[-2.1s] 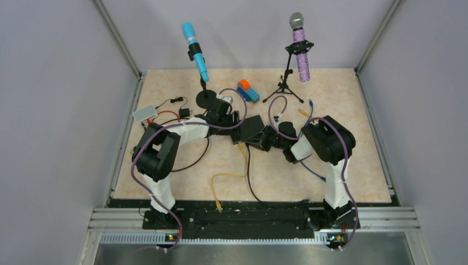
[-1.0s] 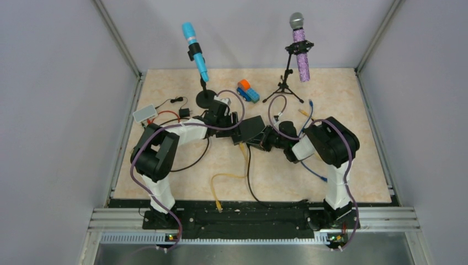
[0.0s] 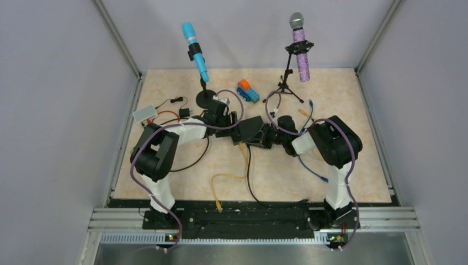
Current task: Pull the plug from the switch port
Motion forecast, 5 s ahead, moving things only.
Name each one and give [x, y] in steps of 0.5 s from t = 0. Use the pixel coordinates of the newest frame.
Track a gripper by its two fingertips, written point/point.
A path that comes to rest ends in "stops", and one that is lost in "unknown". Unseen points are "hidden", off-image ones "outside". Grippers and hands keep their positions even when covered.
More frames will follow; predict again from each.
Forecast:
short black ethernet cable: [252, 189] [252, 189] [252, 190] [252, 190] [251, 192] [252, 193] [263, 183] [284, 160] [295, 155] [297, 158] [293, 146]
robot's left gripper: [228, 134]/[239, 133] [227, 133]/[238, 132] [227, 134]/[239, 135] [227, 135]/[238, 134] [228, 134]/[238, 133] [227, 134]/[239, 132] [219, 136]/[235, 135] [212, 131]/[230, 130] stops
robot's right gripper: [247, 143]/[247, 143] [247, 144]/[247, 144] [246, 144]/[246, 144] [246, 144]/[246, 144] [246, 150]/[246, 150] [256, 149]/[256, 149] [272, 127]/[272, 127] [315, 110]/[315, 110] [315, 100]/[315, 100] [314, 111]/[314, 111] [318, 97]/[320, 99]

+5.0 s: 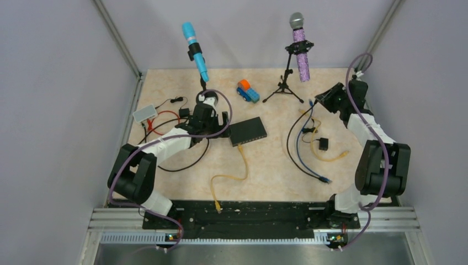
robot's left gripper: [212, 132]/[230, 131] [210, 128]/[229, 127] [205, 128]/[223, 125] [201, 126]/[219, 122] [204, 127]/[222, 124] [209, 129]/[227, 128] [212, 132]/[229, 131] [221, 135]/[235, 134] [226, 136]/[237, 133] [233, 131]/[235, 130] [230, 131]/[236, 129]
robot's right gripper: [317, 97]/[319, 100] [321, 93]/[327, 100] [278, 119]/[286, 121] [254, 148]/[262, 149] [244, 151]/[249, 154] [239, 143]/[244, 146] [238, 145]/[242, 147] [240, 145]/[240, 146] [240, 146]/[240, 146] [241, 148]/[241, 148] [251, 155]/[251, 155]

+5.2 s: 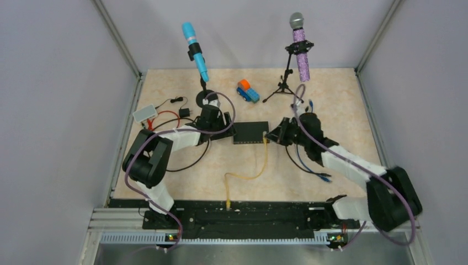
black network switch: [251, 132] [251, 132] [251, 132] [251, 132] [251, 132] [261, 135] [267, 137] stops
yellow ethernet cable: [246, 176] [303, 143] [315, 138] [301, 144] stops
small grey-white network switch: [145, 113] [145, 113] [145, 113] [145, 113] [145, 113] [145, 113] [145, 113] [145, 113] [145, 113] [146, 115] [162, 122]
red looped cable: [165, 123] [165, 123] [165, 123] [165, 123] [165, 123] [165, 123] [165, 123] [165, 123] [165, 123] [166, 125] [181, 135]
long black looped cable: [173, 144] [173, 144] [173, 144] [173, 144] [173, 144] [173, 144] [173, 144] [173, 144] [173, 144] [176, 145] [194, 152]
robot's left gripper: [223, 134]/[236, 131] [213, 127]/[229, 125] [214, 128]/[230, 126] [216, 129]/[232, 128] [226, 130]/[242, 130] [246, 133]/[261, 133] [200, 108]/[220, 104] [137, 129]/[154, 117] [136, 132]/[151, 122] [142, 134]/[152, 128] [166, 142]/[171, 140]
robot's right gripper: [267, 136]/[267, 136] [330, 94]/[330, 94] [334, 84]/[334, 84] [312, 110]/[312, 110] [314, 104]/[327, 108] [310, 101]/[321, 106] [295, 106]/[307, 109] [271, 121]/[283, 118] [268, 124]/[279, 121] [265, 125]/[275, 123] [262, 124]/[272, 122]

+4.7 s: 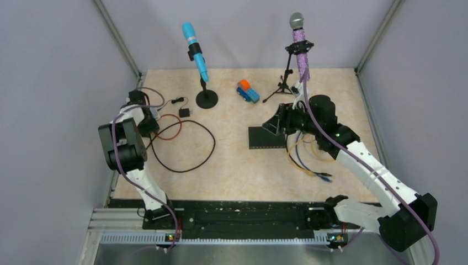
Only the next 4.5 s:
small grey-white network switch: [148, 116] [175, 128] [196, 140] [199, 143] [199, 143] [199, 143] [198, 143] [200, 152] [201, 157] [200, 157]
red looped cable: [167, 127] [194, 143] [215, 157] [220, 159] [220, 159] [220, 159] [219, 159] [221, 170] [221, 176] [221, 176]
long black looped cable: [178, 146] [209, 158] [229, 176] [233, 179] [233, 179] [233, 179] [232, 179] [232, 187] stops
black power adapter with thin cord: [181, 108] [195, 112] [210, 119] [214, 120] [214, 120] [214, 120] [214, 120] [217, 123] stops
robot's left gripper: [150, 136]/[156, 133] [177, 149]/[182, 147] [197, 164]/[203, 162] [191, 165]/[211, 161] [175, 143]/[193, 134] [181, 146]/[198, 137] [185, 149]/[200, 140] [187, 149]/[201, 140] [185, 147]/[200, 139] [183, 146]/[198, 138]
robot's right gripper: [264, 125]/[274, 122] [262, 126]/[272, 124] [262, 128]/[272, 126] [252, 137]/[262, 137] [226, 127]/[234, 129] [218, 126]/[226, 130] [210, 132]/[213, 133] [222, 144]/[222, 144] [223, 133]/[235, 136] [219, 120]/[232, 116]

